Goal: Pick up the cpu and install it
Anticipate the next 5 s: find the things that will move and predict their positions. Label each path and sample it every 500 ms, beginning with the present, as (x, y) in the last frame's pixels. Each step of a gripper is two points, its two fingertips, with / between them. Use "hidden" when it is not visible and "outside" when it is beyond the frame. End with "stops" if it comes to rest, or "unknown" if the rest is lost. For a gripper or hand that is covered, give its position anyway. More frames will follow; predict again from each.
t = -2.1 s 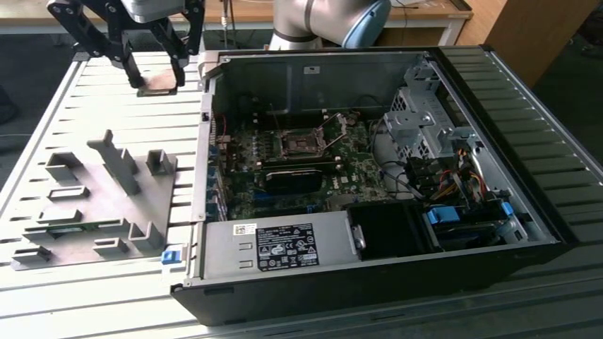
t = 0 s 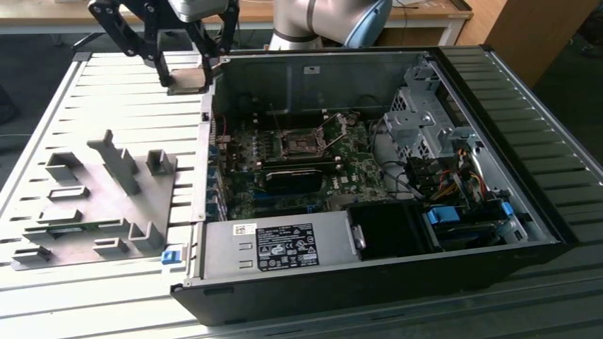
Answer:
silver square CPU: (187, 81) (200, 81) (213, 80) (223, 80) (229, 80) (236, 80) (242, 80) (247, 80) (252, 80) (258, 80) (265, 79)
gripper: (211, 96)/(175, 98) (222, 96)/(186, 98) (238, 95)/(203, 97) (244, 95)/(209, 97) (252, 94)/(217, 96) (257, 94)/(223, 96) (262, 94)/(228, 96) (267, 94)/(233, 96) (272, 93)/(238, 95) (277, 93)/(243, 95) (281, 93)/(247, 95)

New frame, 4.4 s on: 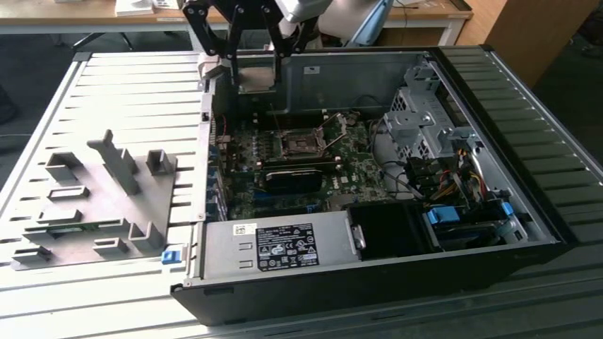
silver square CPU: (256, 80) (263, 79) (271, 78) (278, 77) (285, 76) (293, 73) (302, 68) (308, 67) (311, 65) stops
gripper: (276, 93)/(242, 95) (280, 93)/(247, 95) (286, 92)/(252, 94) (291, 91)/(257, 93) (298, 90)/(266, 92) (309, 85)/(277, 87) (317, 81)/(286, 82) (324, 78)/(294, 80) stops

